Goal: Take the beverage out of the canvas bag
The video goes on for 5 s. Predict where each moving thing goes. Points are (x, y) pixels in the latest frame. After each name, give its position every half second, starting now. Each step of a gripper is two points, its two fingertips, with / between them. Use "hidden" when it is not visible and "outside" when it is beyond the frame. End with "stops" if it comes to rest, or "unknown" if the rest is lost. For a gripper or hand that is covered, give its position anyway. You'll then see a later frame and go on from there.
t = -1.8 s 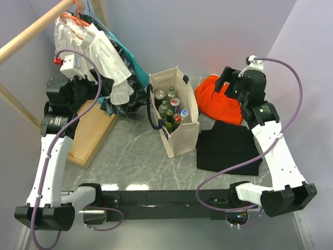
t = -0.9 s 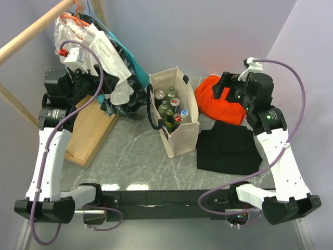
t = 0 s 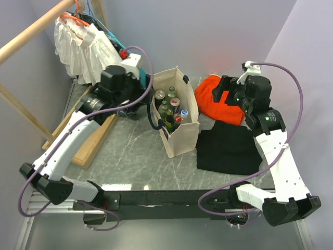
robot's left gripper: (135, 86)/(154, 91) (150, 91)/(167, 100) (160, 107)/(174, 118) (164, 107)/(178, 117) (165, 107)/(179, 117) (165, 108)/(179, 117) (166, 108)/(181, 118) (167, 108)/(181, 118) (168, 110)/(182, 120) (172, 117)/(186, 127) (172, 113)/(186, 123)
robot's right gripper: (213, 90)/(233, 92) (207, 95)/(226, 95) (197, 111)/(215, 107) (196, 119)/(214, 116) (192, 122)/(209, 117) (196, 129)/(214, 124) (198, 128)/(216, 123) (193, 118)/(211, 113) (191, 122)/(209, 118) (193, 125)/(211, 121) (194, 125)/(212, 122)

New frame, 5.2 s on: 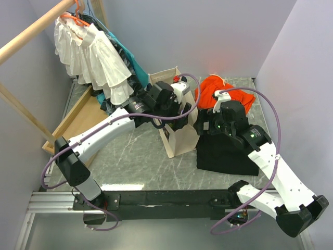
robot's left gripper: (172, 112)/(187, 122) (170, 106)/(186, 116) (171, 111)/(187, 120) (170, 112)/(184, 121) (171, 115)/(183, 122) (175, 118)/(184, 124) (177, 120)/(184, 125) (177, 120)/(182, 123) (177, 119)/(182, 122) (178, 114)/(182, 118) (178, 110)/(183, 113)

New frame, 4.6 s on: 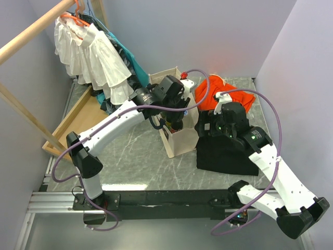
cola bottle with red cap: (176, 127) (175, 124) (174, 120) (175, 116) (167, 113) (156, 113) (144, 116) (140, 119) (138, 118) (136, 117) (138, 116)
robot's left gripper: (178, 114)/(183, 117) (177, 109)/(182, 113) (176, 101)/(181, 105) (176, 98)/(181, 101) (163, 91)/(169, 95) (153, 85)/(159, 88) (140, 89)/(146, 92) (138, 94)/(144, 96) (133, 95)/(140, 96) stops

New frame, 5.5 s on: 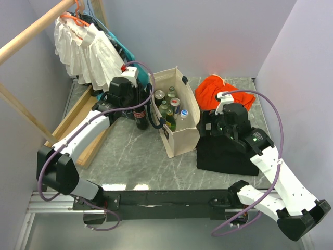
robot's left gripper: (135, 95)/(141, 96) (136, 92)/(142, 93) (136, 91)/(142, 92) (137, 91)/(143, 92) (138, 91)/(145, 92) (129, 90)/(146, 92) (130, 82)/(148, 85) (152, 78)/(169, 85) (158, 86)/(175, 93) (162, 89)/(179, 97) (166, 93)/(182, 101)
robot's right gripper: (197, 126)/(216, 122) (199, 124)/(218, 121) (199, 124)/(218, 121) (199, 124)/(218, 121) (199, 124)/(218, 121) (199, 125)/(217, 121) (199, 131)/(217, 127) (200, 129)/(219, 126) (192, 117)/(211, 113) (190, 122)/(208, 118) (194, 127)/(212, 123)

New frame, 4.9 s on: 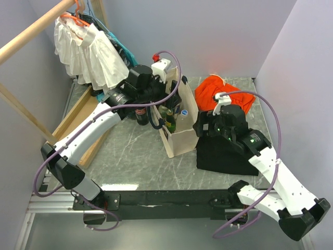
robot's left gripper: (165, 93)/(181, 100) (172, 99)/(187, 107) (177, 104)/(191, 114) (174, 108)/(189, 117) (177, 108)/(191, 117) (178, 109)/(192, 117) (179, 110)/(191, 117) (179, 110)/(191, 117) (179, 111)/(191, 118) (181, 114)/(188, 118) (181, 113)/(188, 118)
robot's right gripper: (194, 126)/(212, 122) (194, 131)/(211, 128) stops

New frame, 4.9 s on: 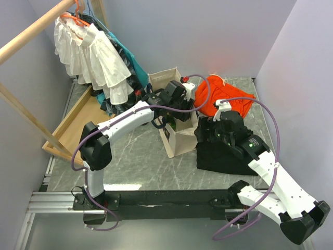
clear bottle with blue cap: (183, 124) (182, 124) (181, 124) (180, 124) (182, 123) (182, 121) (181, 118) (179, 114) (177, 110) (172, 107) (166, 106)
robot's left gripper: (181, 113)/(189, 118) (182, 113)/(187, 116) (181, 113)/(186, 116) (180, 114)/(185, 118) (183, 113)/(188, 116) (183, 109)/(188, 113) (182, 105)/(187, 109) (179, 100)/(185, 104) (175, 92)/(181, 97) (169, 88)/(175, 92) (163, 85)/(169, 89)

